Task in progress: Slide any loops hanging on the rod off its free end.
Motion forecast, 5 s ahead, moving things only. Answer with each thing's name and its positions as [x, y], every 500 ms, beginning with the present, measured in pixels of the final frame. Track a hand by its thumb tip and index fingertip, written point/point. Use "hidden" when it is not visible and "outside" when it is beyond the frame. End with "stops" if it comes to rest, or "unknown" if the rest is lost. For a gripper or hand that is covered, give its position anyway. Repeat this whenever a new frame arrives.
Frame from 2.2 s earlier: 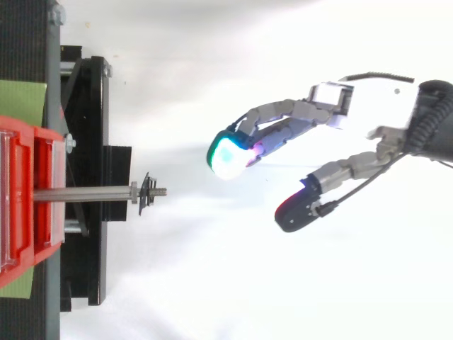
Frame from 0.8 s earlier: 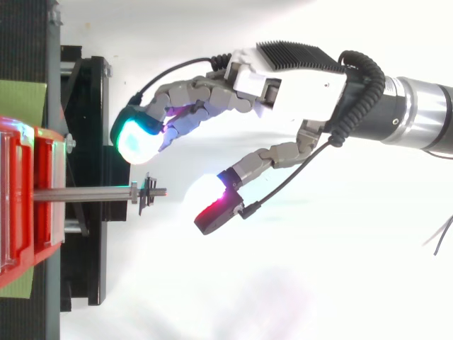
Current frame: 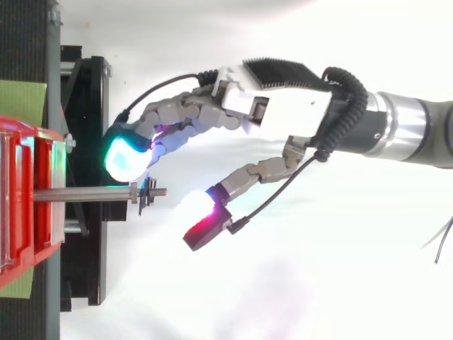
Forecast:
robot hand with glowing fingertips: [180, 232]/[124, 175] [156, 242]/[105, 193] [154, 243]/[109, 198] [173, 274]/[125, 233] [173, 266]/[128, 223] [162, 243]/[118, 203] [156, 234]/[112, 195] [151, 238]/[110, 206] [148, 242]/[108, 215] [162, 255]/[110, 217] [157, 234]/[115, 207]

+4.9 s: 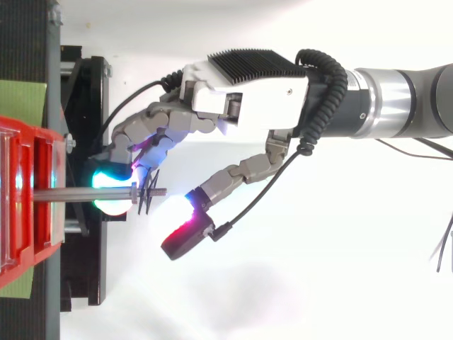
black rectangular loop: [153, 188] [153, 187] [160, 188] [159, 188] [158, 188] [158, 190] [160, 199] [166, 200] [187, 191] [214, 193] [224, 193]
black rectangular loop: [149, 192] [147, 191] [151, 190] [151, 189] [150, 189] [151, 190] [153, 199] [158, 202] [178, 199] [206, 198] [217, 196]
black rectangular loop: [144, 193] [143, 191] [145, 192] [145, 191] [146, 191] [147, 192] [150, 200] [154, 202] [173, 200] [200, 200] [211, 198]
robot hand with glowing fingertips: [158, 238]/[113, 208] [152, 218]/[123, 205] [154, 216]/[129, 205] [154, 215]/[129, 205] [154, 214]/[128, 204] [155, 215]/[129, 205] [157, 223]/[133, 212] [165, 226]/[142, 215] [188, 224]/[166, 212] [212, 226]/[192, 212] [220, 225]/[203, 211]

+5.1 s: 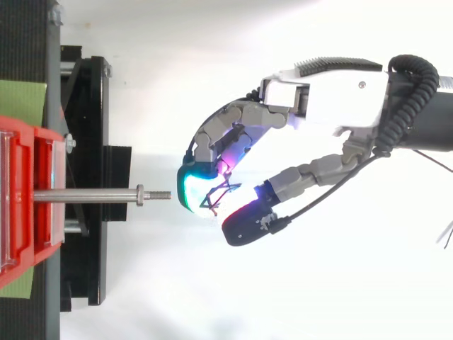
black rectangular loop: [226, 193] [239, 186] [242, 192] [251, 196] [247, 182] [244, 179] stops
black rectangular loop: [219, 195] [226, 196] [233, 199] [245, 210] [269, 201] [300, 186] [311, 176] [316, 167] [318, 162] [320, 156] [321, 152]
black rectangular loop: [213, 198] [218, 200] [225, 204] [239, 212] [262, 203] [295, 185] [308, 169] [314, 162] [314, 160] [315, 158] [315, 156]
robot hand with glowing fingertips: [222, 225]/[205, 210] [225, 227]/[211, 218] [233, 232]/[220, 224] [242, 237]/[227, 225] [264, 227]/[254, 218] [294, 206]/[285, 199] [304, 190]/[298, 187] [310, 184]/[302, 179] [312, 184]/[303, 177] [315, 184]/[304, 175] [316, 181]/[305, 173]

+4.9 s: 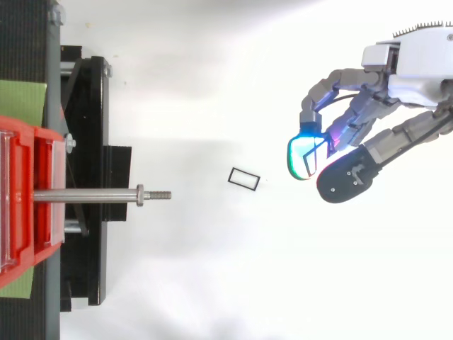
black rectangular loop: [321, 152] [323, 153] [338, 154] [360, 149] [373, 135] [379, 126] [379, 122] [379, 118] [378, 122] [377, 125] [379, 127]
black rectangular loop: [316, 156] [317, 156] [333, 155] [354, 149] [369, 136] [375, 128] [375, 126] [375, 123] [375, 126] [376, 128] [377, 129]
robot hand with glowing fingertips: [317, 183]/[305, 174] [313, 174]/[307, 172] [324, 171]/[320, 170] [346, 166]/[338, 163] [365, 155]/[351, 150] [371, 143]/[359, 142] [368, 130]/[361, 138] [365, 118]/[363, 135] [363, 113]/[362, 136] [361, 108]/[362, 138] [362, 112]/[362, 139]

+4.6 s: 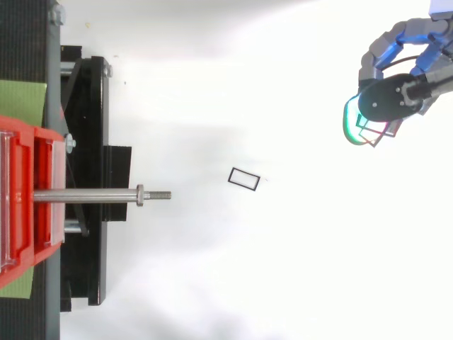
robot hand with glowing fingertips: [361, 107]/[362, 138] [362, 114]/[362, 139] [363, 121]/[363, 140] [364, 128]/[362, 142] [366, 137]/[359, 143] [369, 144]/[358, 144] [366, 139]/[357, 144] [364, 138]/[358, 144] [364, 136]/[361, 145] [363, 131]/[364, 145] [368, 134]/[363, 141]

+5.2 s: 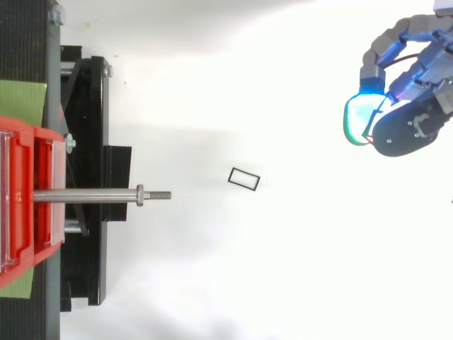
black rectangular loop: [379, 124] [396, 124] [399, 127] [398, 126] [398, 126] [399, 129] [401, 133] [403, 129] [416, 135] [411, 153] [374, 167]
black rectangular loop: [376, 125] [392, 124] [394, 125] [393, 125] [393, 125] [394, 127] [395, 128] [397, 128] [408, 130] [423, 133] [431, 135]
robot hand with glowing fingertips: [373, 139]/[361, 139] [385, 132]/[377, 137] [382, 125]/[377, 137] [382, 127]/[377, 137] [383, 129]/[377, 138] [381, 123]/[377, 139] [379, 117]/[377, 140] [382, 127]/[377, 141] [390, 133]/[390, 143] [399, 129]/[409, 145] [405, 123]/[419, 145]

